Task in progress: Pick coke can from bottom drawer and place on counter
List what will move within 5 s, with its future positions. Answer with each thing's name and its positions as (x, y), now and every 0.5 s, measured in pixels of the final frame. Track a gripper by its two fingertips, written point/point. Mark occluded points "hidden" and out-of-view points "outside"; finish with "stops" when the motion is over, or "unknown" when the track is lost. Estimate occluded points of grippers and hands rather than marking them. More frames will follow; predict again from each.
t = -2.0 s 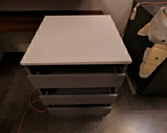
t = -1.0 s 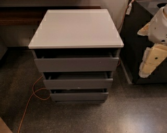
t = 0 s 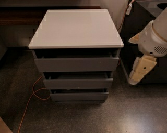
robot gripper: (129, 41)/(132, 83) (122, 49)/(123, 90) (114, 57)/(115, 95) (107, 64)/(109, 99) (102, 68)/(103, 101) (96, 73)/(98, 105) (94, 75)/(96, 106) (93, 77)/(95, 107) (91, 81)/(93, 108) (88, 85)/(91, 110) (87, 87)/(91, 111)

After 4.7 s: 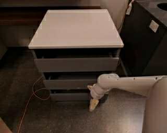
robot gripper: (88, 86)/(91, 111) (86, 88)/(91, 112) (85, 90)/(90, 112) (84, 91)/(90, 113) (84, 91)/(90, 112) (84, 90)/(89, 110) (84, 90)/(88, 110) (84, 91)/(87, 110) (85, 90)/(87, 109) (86, 90)/(87, 106) (87, 89)/(87, 106)

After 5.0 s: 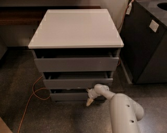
gray drawer: (79, 94) (79, 94) (79, 95) (79, 96) (79, 97) stops
white bowl: (69, 86) (69, 86) (68, 87) (68, 89) (68, 91) (68, 91) stops
robot gripper: (87, 89)/(87, 106) (85, 92)/(86, 101) (84, 94)/(85, 101) (84, 96)/(84, 103) (83, 98)/(84, 104) (83, 98)/(84, 105) (83, 98)/(84, 105) (83, 99)/(84, 105) (83, 99)/(84, 105) (82, 99)/(83, 107) (80, 98)/(81, 114)

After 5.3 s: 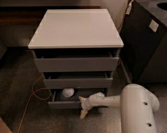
gray drawer: (79, 98) (79, 98) (79, 98) (79, 98) (79, 98) (79, 98) (79, 98) (79, 99) (79, 99) (79, 101) (79, 103)
white bowl: (68, 92) (68, 92) (68, 92) (68, 92) (68, 92) (68, 92) (68, 92) (68, 93) (68, 94) (68, 97) (68, 100)
robot gripper: (79, 97)/(81, 119) (79, 100)/(79, 112) (81, 103)/(81, 105) (82, 101)/(83, 102) (84, 98)/(84, 100) (84, 98)/(85, 100) (85, 99)/(85, 101) (85, 100)/(85, 102) (85, 101)/(85, 103) (83, 105)/(84, 106) (82, 109)/(83, 110)

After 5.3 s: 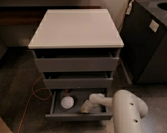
gray drawer: (79, 104) (79, 106) (79, 108) (79, 109) (79, 111) (79, 112) stops
red coke can: (67, 88) (67, 90) (67, 93) (67, 95) (66, 97) (66, 100) (66, 102) stops
white bowl: (68, 102) (67, 105) (67, 108) (67, 110) (67, 113) (66, 117) (66, 119) stops
robot gripper: (81, 111)/(82, 112) (80, 114)/(80, 115) (78, 117)/(79, 119) (78, 120)/(79, 122) (78, 124)/(79, 125) (78, 127)/(79, 129) (78, 129)/(79, 131) (79, 125)/(79, 126) (80, 120)/(80, 122) (78, 114)/(79, 118) (77, 108)/(78, 115)

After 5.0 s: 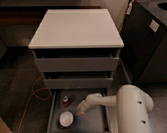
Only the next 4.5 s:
robot gripper: (77, 108)/(78, 115) (77, 100)/(76, 117) (76, 96)/(74, 117) (76, 95)/(73, 116) (75, 95)/(72, 114) (74, 93)/(70, 112) (73, 92)/(67, 111) (71, 92)/(65, 109) (70, 91)/(64, 109) (66, 94)/(62, 106)

